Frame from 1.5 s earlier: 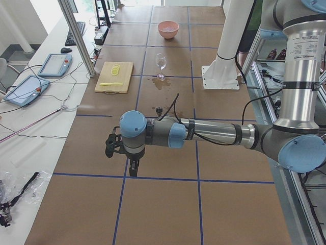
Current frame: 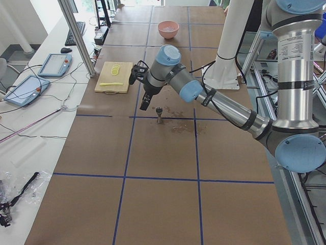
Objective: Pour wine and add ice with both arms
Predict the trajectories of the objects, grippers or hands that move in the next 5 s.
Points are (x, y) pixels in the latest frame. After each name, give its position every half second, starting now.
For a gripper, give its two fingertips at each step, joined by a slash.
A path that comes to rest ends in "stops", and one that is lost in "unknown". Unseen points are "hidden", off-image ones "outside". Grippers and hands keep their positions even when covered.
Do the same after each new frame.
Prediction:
robot's left gripper: (142, 109)/(147, 95) (157, 108)/(160, 94) (167, 110)/(167, 97) (171, 114)/(169, 102) (168, 117)/(167, 105) (164, 120)/(163, 110) (162, 119)/(161, 109) (160, 119)/(160, 109) (160, 120)/(159, 110) (158, 121)/(158, 111) (157, 120)/(157, 112)

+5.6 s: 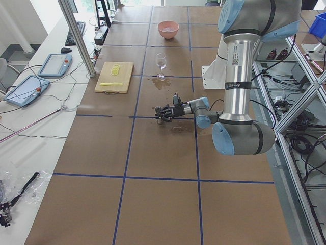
steel jigger: (159, 115) (155, 106) (152, 97) (148, 88) (144, 81) (145, 73) (146, 65) (151, 56) (155, 55) (159, 55) (162, 55)
robot's left gripper: (155, 118)/(155, 115) (153, 114)/(153, 112) (150, 104)/(150, 101) (143, 93)/(143, 90) (139, 84)/(140, 82) (139, 77)/(140, 75) (143, 68)/(143, 66) (148, 59)/(149, 57) (152, 57)/(153, 56) (156, 58)/(157, 57) (158, 57)/(159, 57)
robot's right gripper: (156, 0)/outside (156, 0)/outside (156, 1)/outside (156, 2)/outside (156, 6)/(157, 3) (158, 13)/(159, 10) (161, 18)/(162, 14) (163, 20)/(164, 16) (165, 23)/(166, 18) stops

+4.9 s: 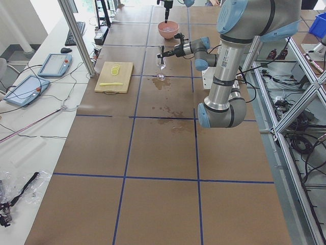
steel jigger: (162, 55) (162, 55) (162, 55) (161, 55) (160, 56) (159, 57) (159, 57) (159, 56) (159, 59) (158, 64) (156, 72)
robot's left gripper: (158, 57)/(159, 57) (157, 57)/(158, 58) (157, 57)/(158, 58) (156, 57)/(157, 58) (156, 57)/(157, 59) (155, 58)/(156, 60) (155, 58)/(156, 60) (155, 57)/(156, 59) (155, 58)/(156, 60) (154, 66)/(155, 67) (151, 74)/(152, 74)

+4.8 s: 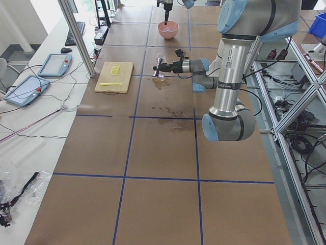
steel jigger: (157, 67) (155, 76) (154, 81) (154, 83) (154, 84) (155, 88) (155, 93) (155, 97) (155, 100) (156, 105) (156, 109)
robot's left gripper: (153, 69)/(154, 70) (150, 78)/(151, 79) (149, 84)/(150, 84) (149, 84)/(150, 85) (149, 84)/(150, 85) (149, 85)/(150, 86) (150, 92)/(151, 92) (151, 99)/(152, 98) (151, 104)/(152, 102) (151, 109)/(152, 106) (150, 113)/(151, 111)
robot's right gripper: (165, 27)/(166, 22) (166, 31)/(167, 25) (167, 32)/(167, 27) (168, 32)/(167, 29) (168, 32)/(168, 29) (168, 32)/(168, 31) (167, 30)/(167, 29) (165, 26)/(165, 25) (164, 24)/(164, 23) (162, 22)/(163, 22) (160, 21)/(161, 20)

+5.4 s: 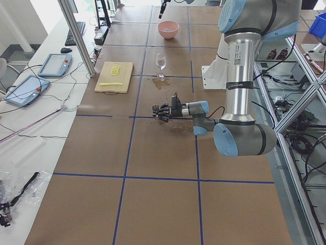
robot's left gripper: (153, 115)/(153, 113) (154, 118)/(154, 116) (154, 118)/(154, 115) (154, 119)/(155, 113) (156, 120)/(158, 109) (160, 121)/(162, 111) (166, 121)/(169, 111) (173, 123)/(175, 112) (177, 122)/(179, 110) (181, 114)/(182, 102) (184, 108)/(185, 95)
robot's right gripper: (159, 20)/(159, 20) (159, 20)/(159, 19) (159, 20)/(159, 19) (158, 19)/(158, 19) (158, 22)/(158, 22) (158, 26)/(158, 26) (157, 32)/(157, 32) (157, 41)/(157, 41) (160, 48)/(160, 48) (162, 52)/(162, 51) (161, 54)/(161, 54)

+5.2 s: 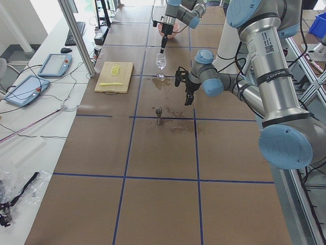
robot's left gripper: (186, 105)/(186, 93) (174, 98)/(176, 87) (155, 89)/(160, 79) (136, 93)/(143, 82) (122, 111)/(131, 100) (111, 140)/(121, 125) (113, 163)/(123, 146) (125, 180)/(133, 162) (131, 186)/(137, 167) (129, 181)/(136, 163) (130, 181)/(136, 163)
robot's right gripper: (161, 54)/(161, 53) (161, 52)/(162, 51) (159, 48)/(159, 47) (149, 37)/(149, 34) (146, 29)/(145, 24) (149, 20)/(146, 14) (154, 12)/(151, 7) (156, 6)/(155, 2) (155, 4)/(155, 0) stops

